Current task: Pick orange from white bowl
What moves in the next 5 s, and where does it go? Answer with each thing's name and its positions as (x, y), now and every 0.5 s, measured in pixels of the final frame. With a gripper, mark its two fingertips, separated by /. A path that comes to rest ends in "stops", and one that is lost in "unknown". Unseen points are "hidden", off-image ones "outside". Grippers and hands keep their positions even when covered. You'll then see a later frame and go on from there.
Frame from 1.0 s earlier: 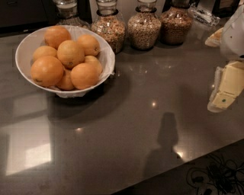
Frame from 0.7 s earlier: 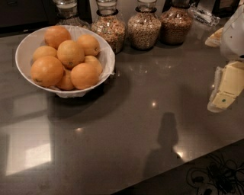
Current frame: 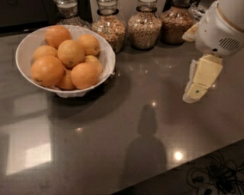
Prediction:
robot gripper: (187, 100)/(184, 37) (167, 93)/(162, 29) (152, 89)/(148, 26) (133, 83)/(129, 21) (120, 77)/(114, 15) (109, 77)/(102, 16) (96, 74)/(88, 18) (84, 70)/(76, 21) (73, 66)/(67, 22) (67, 63)/(64, 29) (65, 63)/(64, 34)

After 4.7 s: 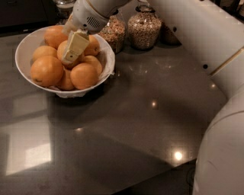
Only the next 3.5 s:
orange: (71, 54) (71, 54) (71, 54) (71, 54) (71, 54) (70, 51) (68, 48) (67, 46)
robot gripper: (66, 62)/(64, 32) (65, 63)/(64, 36) (66, 65)/(64, 39) (66, 67)/(65, 42) (67, 68)/(67, 43) (66, 65)/(66, 40) (65, 63)/(65, 37) (64, 61)/(64, 35)

